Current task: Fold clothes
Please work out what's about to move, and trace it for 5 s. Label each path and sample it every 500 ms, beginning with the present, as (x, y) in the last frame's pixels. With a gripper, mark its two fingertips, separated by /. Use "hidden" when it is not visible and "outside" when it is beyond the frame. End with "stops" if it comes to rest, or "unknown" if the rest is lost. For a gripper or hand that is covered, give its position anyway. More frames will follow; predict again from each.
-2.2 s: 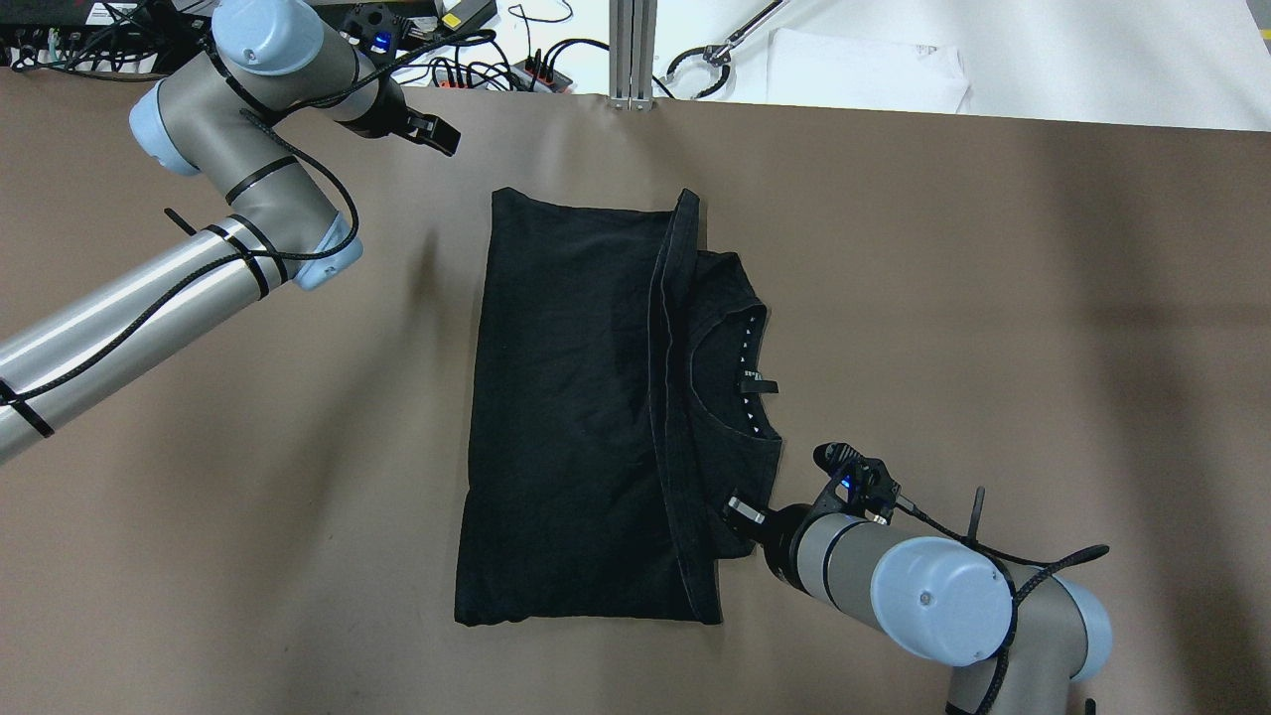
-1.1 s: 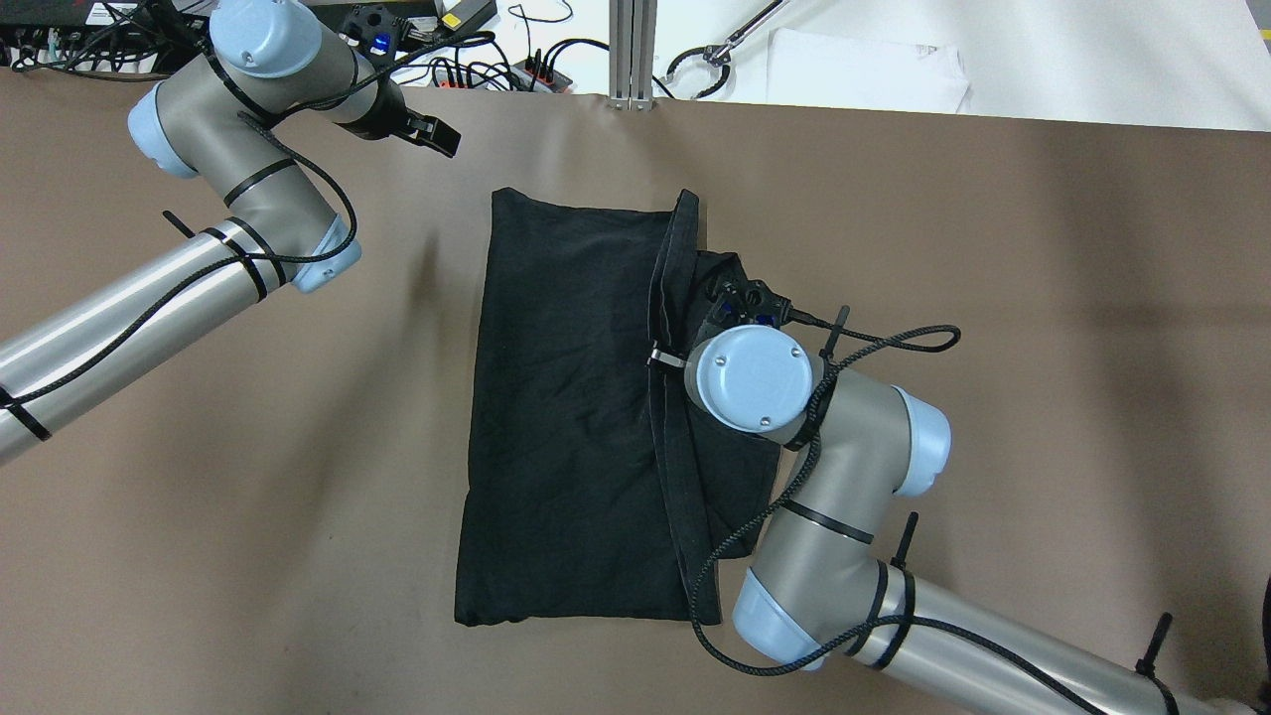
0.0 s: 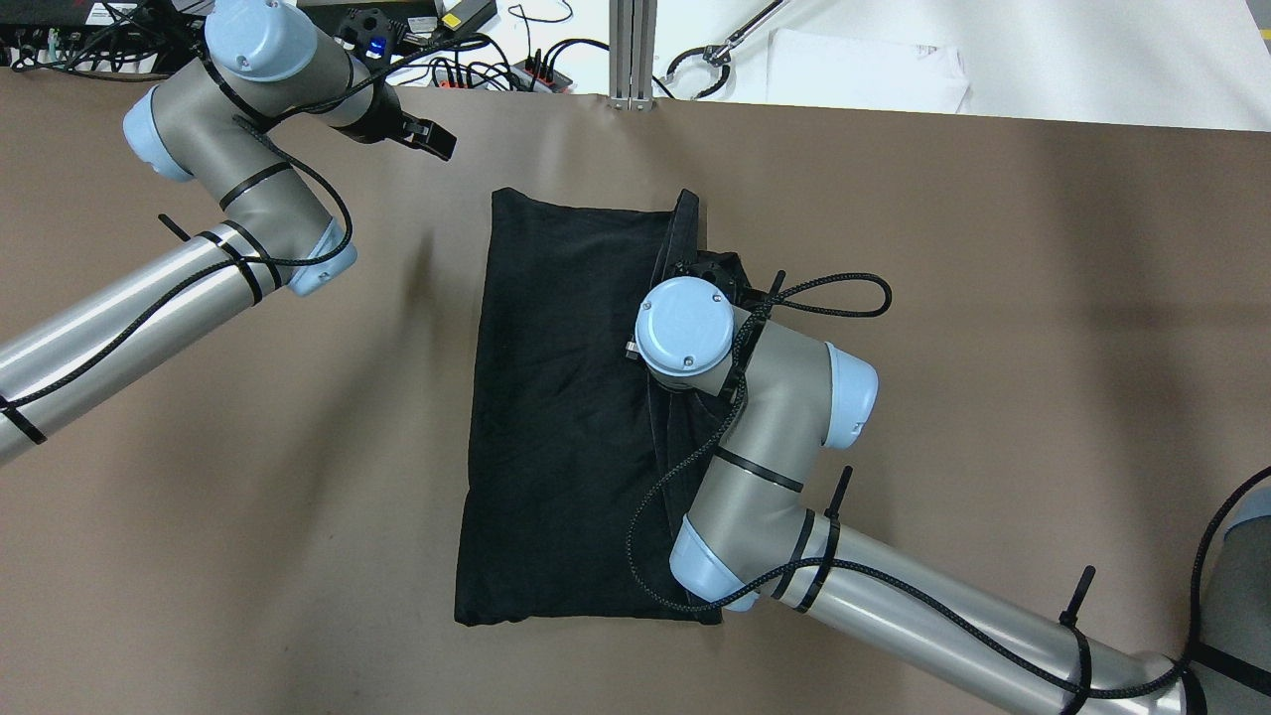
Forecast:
black t-shirt: (610, 411) (610, 411) (610, 411) (610, 411) (610, 411) (610, 411) (610, 411) (617, 413) (627, 416) stops
robot's right gripper: (667, 370)/(697, 380) (673, 368)/(681, 371) (680, 370)/(680, 371) (684, 364)/(687, 365) (668, 357)/(704, 370) (670, 362)/(696, 372) (669, 369)/(695, 379) (680, 375)/(680, 375) (721, 391)/(722, 391) (755, 409)/(765, 412) (668, 364)/(728, 386)

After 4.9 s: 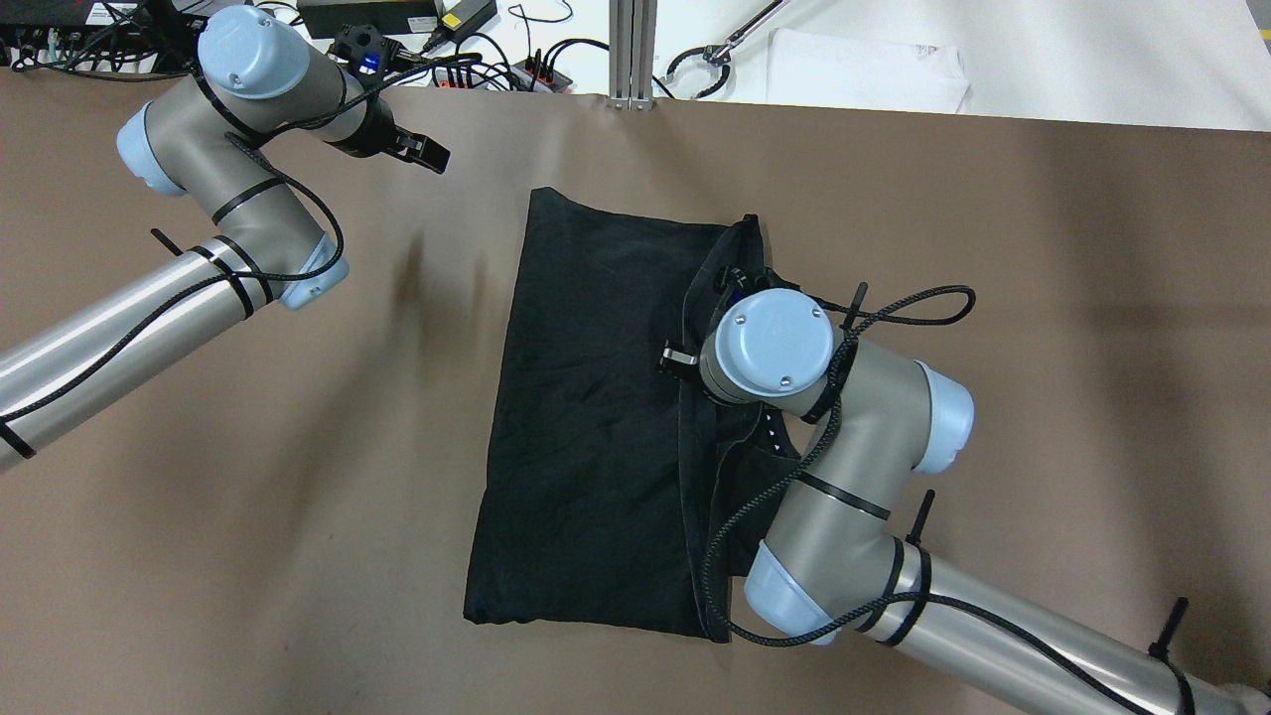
robot's right gripper: (680, 371)/(740, 391) (651, 347)/(707, 368) (682, 341)/(696, 345) (703, 340)/(704, 340) (776, 375)/(777, 375) (763, 374)/(795, 378) (672, 352)/(735, 380) (655, 426)/(718, 458) (640, 474)/(703, 508) (633, 477)/(692, 509) (694, 486)/(758, 514)

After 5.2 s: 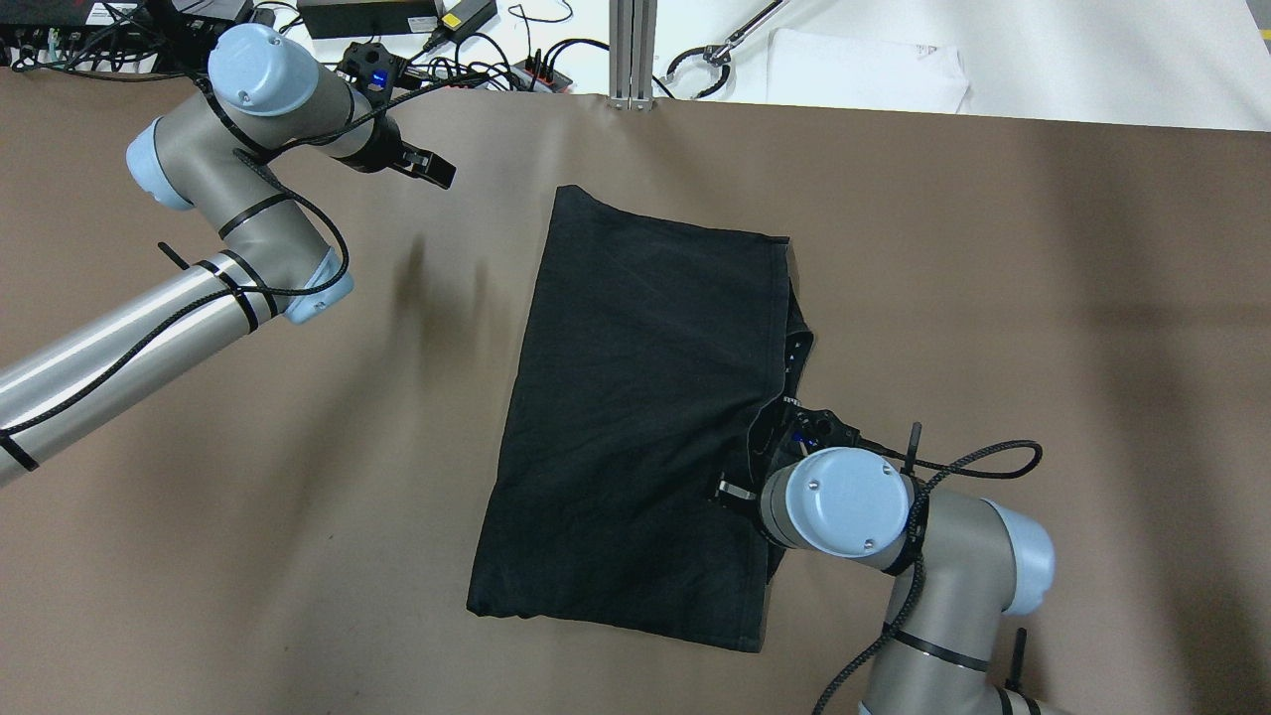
robot's left gripper: (391, 162)/(448, 182) (396, 170)/(454, 185) (412, 320)/(471, 315) (428, 535)/(488, 515) (450, 605)/(510, 582) (469, 602)/(524, 579) (480, 597)/(518, 581) (494, 592)/(510, 585) (510, 586)/(513, 585) stops
robot's right gripper: (726, 498)/(791, 525) (744, 488)/(811, 515) (754, 426)/(821, 460) (754, 408)/(821, 445) (748, 397)/(814, 437) (748, 396)/(813, 436) (748, 395)/(813, 436) (750, 397)/(815, 438) (761, 446)/(821, 489) (752, 513)/(805, 555) (744, 544)/(788, 580)

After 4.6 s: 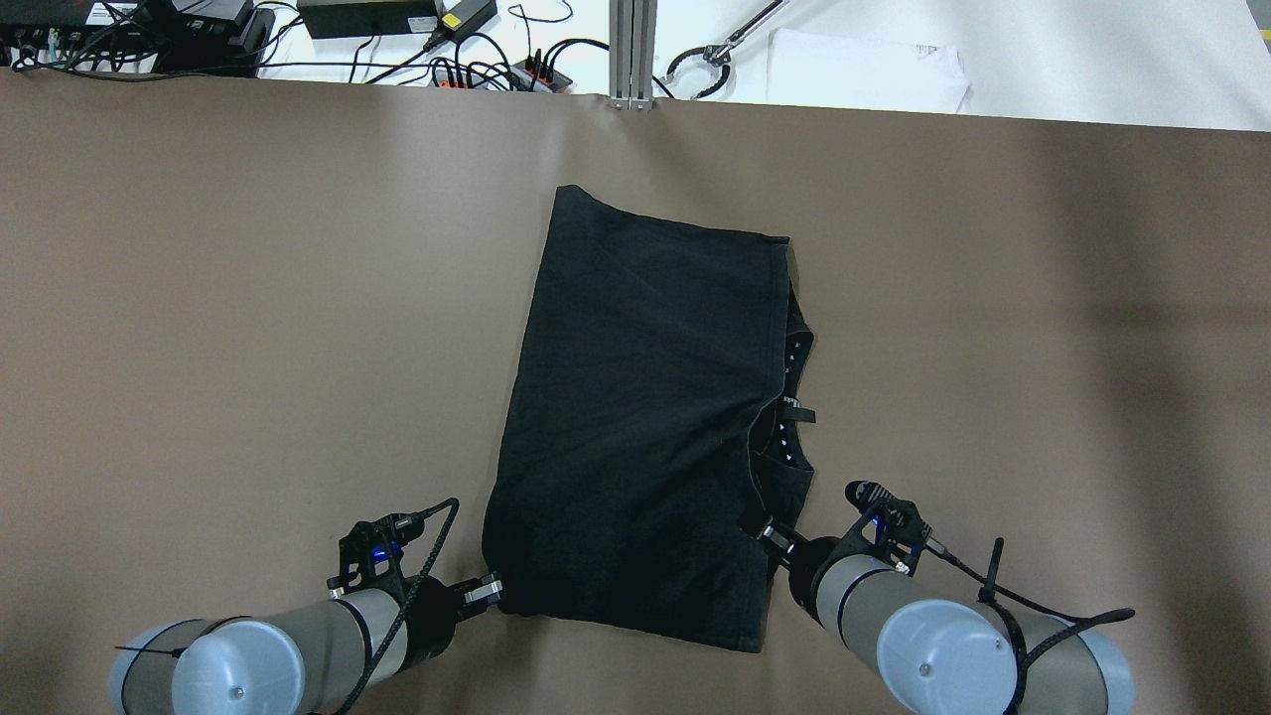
black t-shirt: (647, 429) (647, 429) (647, 429) (648, 428) (650, 456) (655, 478) (659, 437) (658, 395) (660, 373) (665, 365) (665, 360)
robot's left gripper: (513, 583)/(516, 583) (511, 578)/(513, 577) (509, 578)/(511, 577) (512, 577)/(514, 576) (527, 601)/(530, 600) (522, 598)/(524, 597) (537, 411)/(540, 410) (546, 269)/(548, 268) (562, 227)/(565, 226) (554, 214)/(578, 211) (520, 197)/(587, 189)
robot's right gripper: (750, 518)/(802, 559) (743, 546)/(788, 582) (733, 552)/(765, 580) (742, 560)/(744, 563) (734, 572)/(738, 575) (735, 601)/(739, 604) (751, 495)/(754, 498) (780, 388)/(783, 391) (770, 340)/(773, 343) (782, 307)/(793, 315) (759, 263)/(810, 304)

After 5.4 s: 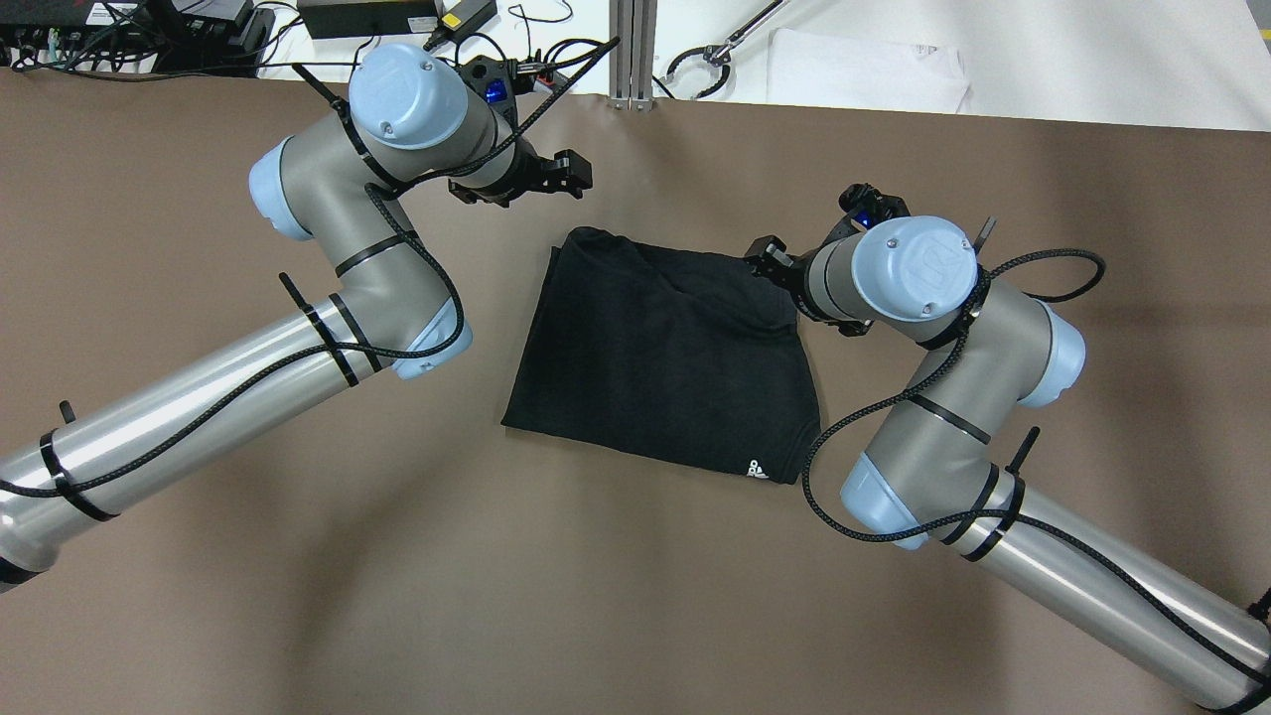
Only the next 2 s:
robot's left gripper: (512, 200)/(579, 191) (400, 169)/(466, 171) (109, 86)/(182, 107) outside outside
robot's right gripper: (761, 270)/(815, 312) (864, 256)/(933, 270) (1109, 251)/(1192, 231) outside outside

